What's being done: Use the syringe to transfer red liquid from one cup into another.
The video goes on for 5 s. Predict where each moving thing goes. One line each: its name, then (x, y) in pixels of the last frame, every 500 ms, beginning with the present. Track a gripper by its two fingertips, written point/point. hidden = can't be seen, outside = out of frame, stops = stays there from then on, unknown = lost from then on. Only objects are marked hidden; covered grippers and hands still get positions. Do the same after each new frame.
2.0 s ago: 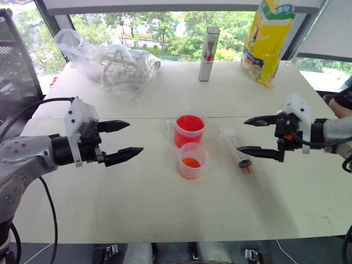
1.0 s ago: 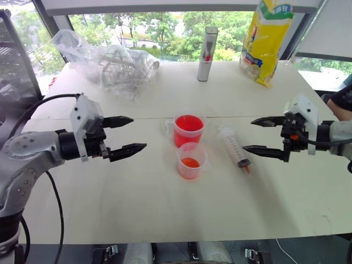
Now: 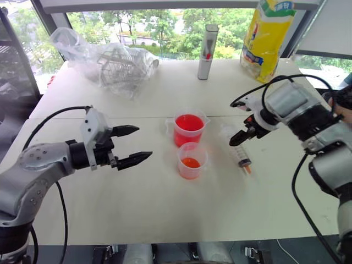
clear plastic syringe: (234, 148) (236, 148) (238, 137) (224, 60) (199, 80) (187, 96) (184, 100) (183, 104) (183, 104) (187, 103) (188, 101)
left gripper: (139, 128)/(153, 152) (138, 129)/(152, 153) (137, 124)/(151, 148) (130, 92)/(145, 118) (128, 77)/(142, 103) (148, 65)/(160, 93) (161, 54)/(173, 82) (168, 55)/(179, 80) (180, 61)/(188, 81) (191, 73)/(192, 77) (193, 71)/(195, 75)
right gripper: (240, 134)/(229, 145) (240, 139)/(228, 147) (238, 128)/(227, 134) (224, 57)/(213, 63) (199, 74)/(187, 84) (188, 90)/(176, 100) (185, 94)/(173, 104) (184, 98)/(172, 108) (184, 99)/(173, 108) (187, 97)/(176, 106) (188, 95)/(177, 104)

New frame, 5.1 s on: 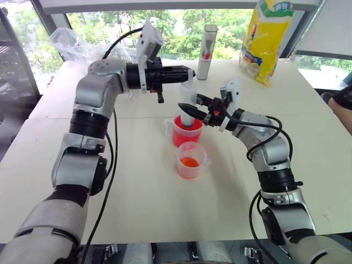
clear plastic syringe: (188, 101) (188, 102) (188, 100) (186, 99) (184, 96) (199, 79) (209, 97) (201, 123) stops
left gripper: (194, 71)/(195, 74) (193, 70)/(195, 74) (192, 66)/(194, 72) (179, 54)/(188, 71) (150, 57)/(163, 78) (139, 64)/(153, 84) (152, 62)/(165, 83) (176, 61)/(186, 86) (192, 63)/(199, 90) (197, 69)/(202, 95) (204, 85)/(206, 89)
right gripper: (189, 95)/(178, 104) (188, 99)/(177, 107) (188, 101)/(177, 108) (186, 99)/(175, 108) (185, 96)/(174, 106) (199, 79)/(185, 90) (207, 100)/(193, 111) (201, 122)/(189, 133) stops

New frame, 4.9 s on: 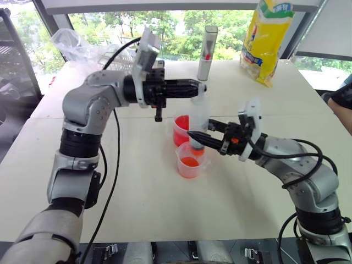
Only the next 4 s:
clear plastic syringe: (199, 121) (197, 122) (196, 124) (197, 123) (198, 121) (202, 120) (216, 122) (231, 124) (239, 131)
left gripper: (205, 85)/(207, 89) (203, 86)/(205, 90) (202, 91)/(203, 95) (199, 89)/(202, 101) (196, 87)/(200, 108) (178, 85)/(184, 110) (164, 95)/(172, 119) (151, 106)/(161, 129) (144, 116)/(155, 138)
right gripper: (199, 122)/(187, 132) (197, 122)/(185, 134) (196, 121)/(184, 133) (197, 119)/(185, 130) (198, 117)/(186, 128) (201, 115)/(189, 126) (216, 114)/(204, 123) (230, 113)/(218, 121) (238, 120)/(226, 128)

